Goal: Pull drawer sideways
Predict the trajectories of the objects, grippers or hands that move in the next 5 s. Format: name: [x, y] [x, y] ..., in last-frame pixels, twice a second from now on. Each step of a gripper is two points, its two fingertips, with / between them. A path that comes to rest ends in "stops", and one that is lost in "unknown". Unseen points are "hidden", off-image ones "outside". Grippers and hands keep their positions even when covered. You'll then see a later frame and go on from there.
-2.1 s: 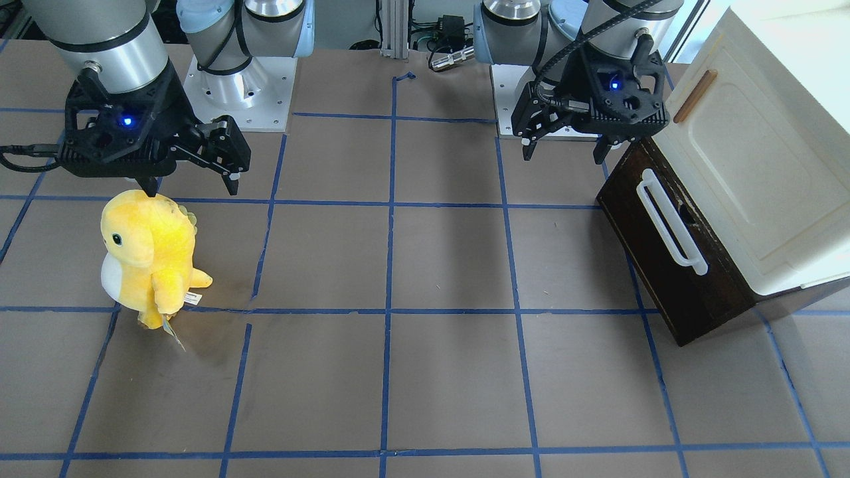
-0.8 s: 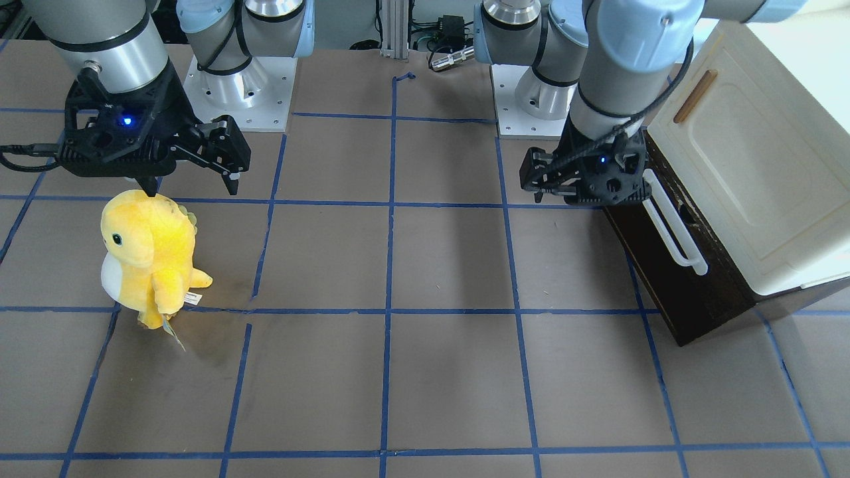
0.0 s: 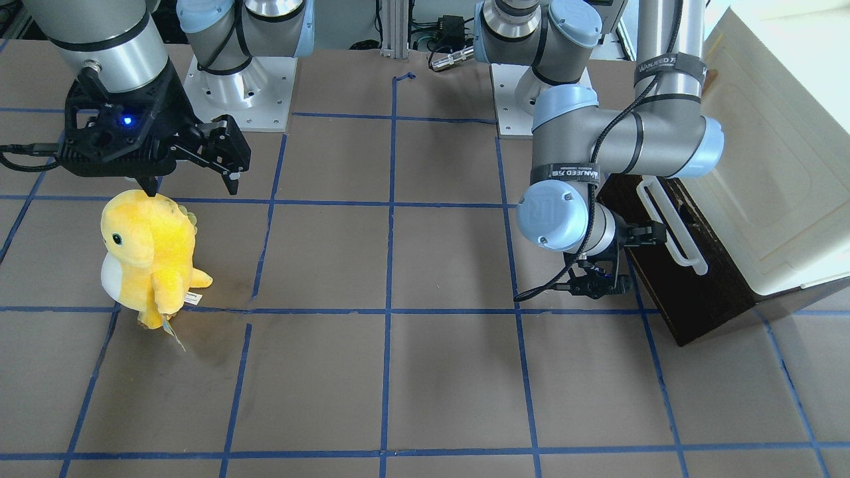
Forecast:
robot's left gripper: [646, 239]/[594, 247] [662, 234]/[616, 245] [663, 227]/[621, 244] [663, 215]/[622, 229] [669, 212]/[638, 222] [665, 214]/[647, 220] [661, 218]/[651, 221] [663, 219]/[652, 223] [662, 220]/[651, 224] [657, 221]/[646, 224] [652, 222]/[642, 225]

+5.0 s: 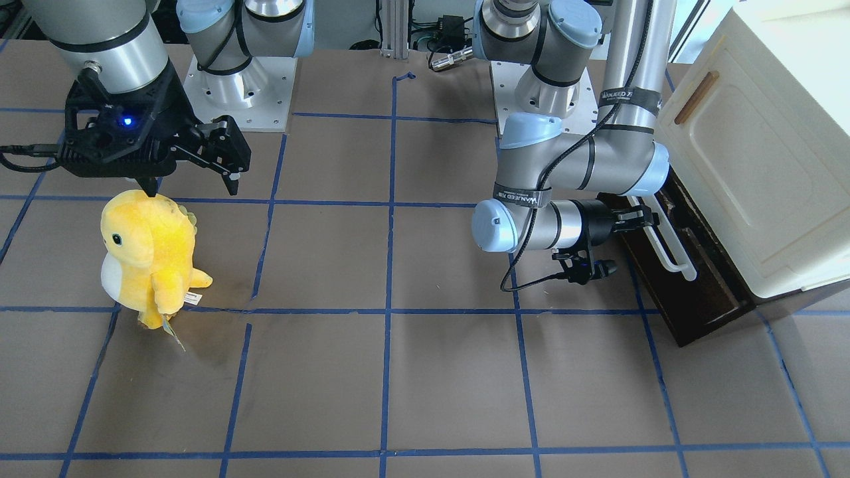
dark brown drawer with white handle: [725, 231] [722, 232] [718, 232] [717, 232] [712, 233] [707, 234] [703, 234] [699, 235] [695, 235] stops
robot's left gripper: [652, 222]/[642, 225] [650, 222]/[640, 225] [647, 223]/[637, 226] [646, 223]/[636, 227] [640, 224]/[630, 227] [636, 225]/[626, 228] [632, 226]/[622, 229] [628, 226]/[619, 229] [624, 226]/[615, 229] stops

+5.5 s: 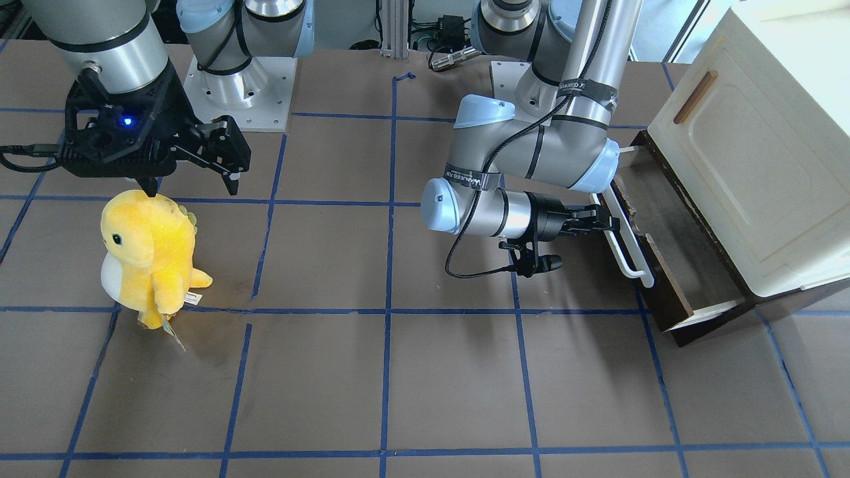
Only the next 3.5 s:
robot's left gripper: [617, 227]/[607, 230] [616, 228]/[606, 231] [612, 229]/[603, 232] [616, 227]/[594, 234] [619, 218]/[579, 231] [604, 186]/[548, 194] [585, 161]/[524, 165] [593, 162]/[531, 164]

